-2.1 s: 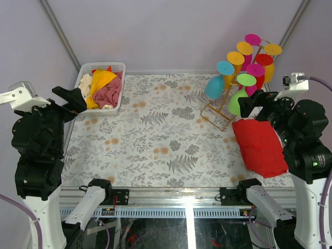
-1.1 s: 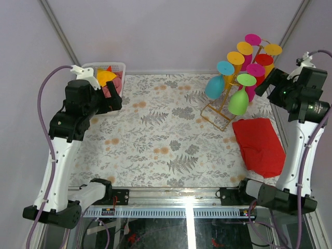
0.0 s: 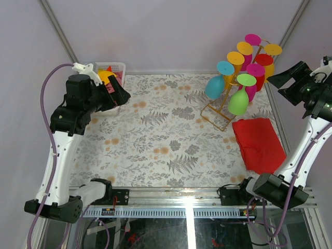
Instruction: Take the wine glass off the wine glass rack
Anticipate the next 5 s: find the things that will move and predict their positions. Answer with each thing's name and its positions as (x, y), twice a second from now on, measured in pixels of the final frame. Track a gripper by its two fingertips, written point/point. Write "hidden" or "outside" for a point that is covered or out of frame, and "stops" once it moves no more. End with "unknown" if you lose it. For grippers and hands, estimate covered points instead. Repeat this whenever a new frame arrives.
green plastic wine glass: (241, 95) (241, 95) (241, 95) (239, 95) (237, 93) (242, 94) (246, 94) (248, 93) (250, 92) (251, 93) (253, 94)
robot's right gripper: (269, 78)/(279, 90) (266, 80)/(272, 89) (254, 82)/(258, 88) (254, 81)/(257, 85) (254, 81)/(254, 82) (255, 80)/(255, 80) (255, 80)/(255, 80) (257, 80)/(257, 80) (261, 77)/(261, 77) (262, 80)/(262, 80) (262, 81)/(262, 81)

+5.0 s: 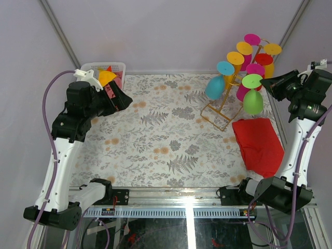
green plastic wine glass: (253, 94) (266, 95) (241, 96) (213, 116) (186, 137) (169, 137) (158, 131) (151, 132) stops
robot's left gripper: (114, 104)/(130, 99) (116, 106)/(132, 100) (122, 107)/(136, 102) (136, 113)/(146, 109) (142, 122)/(151, 121) (148, 123)/(153, 123) (151, 122)/(152, 122) (150, 129)/(150, 129) (150, 131)/(150, 131) (149, 132)/(149, 132) (150, 129)/(150, 129)
robot's right gripper: (262, 81)/(262, 81) (272, 83)/(272, 83) (251, 88)/(251, 88) (216, 107)/(216, 107) (182, 130)/(182, 130) (164, 126)/(164, 126) (158, 123)/(158, 123) (158, 128)/(163, 125) (155, 141)/(158, 139) (156, 141)/(157, 140) (151, 137)/(151, 137)

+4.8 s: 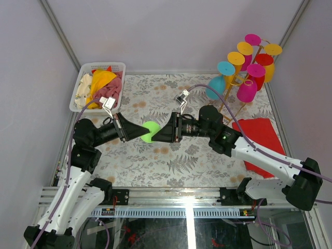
green plastic wine glass: (151, 132) (152, 129) (169, 135) (170, 149) (168, 150) (166, 149) (162, 144) (154, 136) (146, 128) (142, 119) (140, 115)
robot's left gripper: (150, 130)/(150, 130) (145, 125)/(149, 125) (138, 110)/(146, 106) (155, 116)/(163, 113) (161, 131)/(166, 133) (163, 139)/(163, 140) (166, 134)/(166, 134) (163, 126)/(163, 126) (147, 110)/(147, 110) (144, 105)/(144, 105) (145, 105)/(145, 105)
robot's right gripper: (152, 138)/(153, 138) (151, 139)/(151, 139) (178, 158)/(178, 158) (183, 167)/(183, 167) (179, 167)/(179, 167) (178, 166)/(178, 166) (179, 164)/(179, 162) (181, 166)/(180, 155) (182, 164)/(187, 144) (181, 153)/(191, 136) (184, 152)/(194, 136)

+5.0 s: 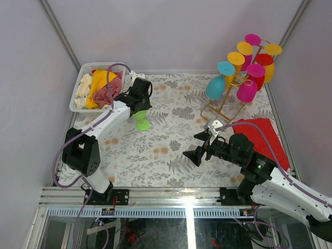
robot's left gripper: (145, 105)/(145, 105) (145, 106)/(146, 105) (144, 105)/(147, 105) (145, 105)/(147, 105) (145, 101)/(147, 101) (128, 98)/(144, 93) (116, 107)/(133, 100) (113, 110)/(130, 104) (112, 113)/(129, 107) (110, 116)/(128, 111) (113, 117)/(130, 112)
robot's right gripper: (183, 152)/(194, 136) (184, 150)/(196, 135) (185, 149)/(197, 135) (186, 149)/(198, 135) (186, 148)/(198, 134) (183, 136)/(196, 121) (182, 100)/(200, 82) (207, 77)/(230, 70) (271, 73)/(293, 80) (264, 76)/(274, 85) (269, 68)/(271, 76)

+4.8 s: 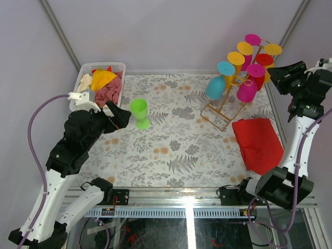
magenta plastic wine glass: (250, 84) (250, 84) (250, 84) (250, 84) (250, 84) (254, 83) (258, 83) (260, 83) (264, 84) (264, 94) (255, 105)
robot's right gripper: (269, 69)/(272, 77) (268, 69)/(270, 75) (265, 70)/(267, 76) (262, 70)/(263, 73) (263, 71)/(263, 72) (265, 69)/(265, 69) (265, 69)/(265, 69) (268, 68)/(268, 68) (270, 70)/(270, 70) (279, 75)/(279, 75) (271, 85)/(271, 85)

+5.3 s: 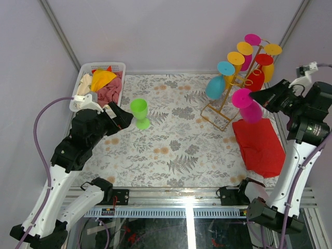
magenta plastic wine glass: (247, 106) (207, 129) (188, 128) (173, 125) (170, 125) (165, 121) (165, 119) (165, 115) (163, 117) (160, 129) (156, 145)
robot's left gripper: (116, 122)/(132, 114) (127, 120)/(141, 113) (148, 122)/(156, 120) (165, 128)/(166, 128) (167, 130)/(167, 130) (163, 127)/(163, 127) (162, 127)/(162, 127) (161, 126)/(162, 127) (147, 120)/(157, 123) (137, 117)/(149, 117) (146, 120)/(158, 121)
robot's right gripper: (250, 94)/(250, 94) (203, 121)/(203, 121) (180, 128)/(180, 128) (174, 121)/(174, 121) (173, 124)/(174, 121) (168, 137)/(171, 130) (166, 133)/(167, 132) (166, 132)/(166, 132) (164, 137)/(164, 137) (168, 154)/(168, 154) (172, 166)/(172, 166)

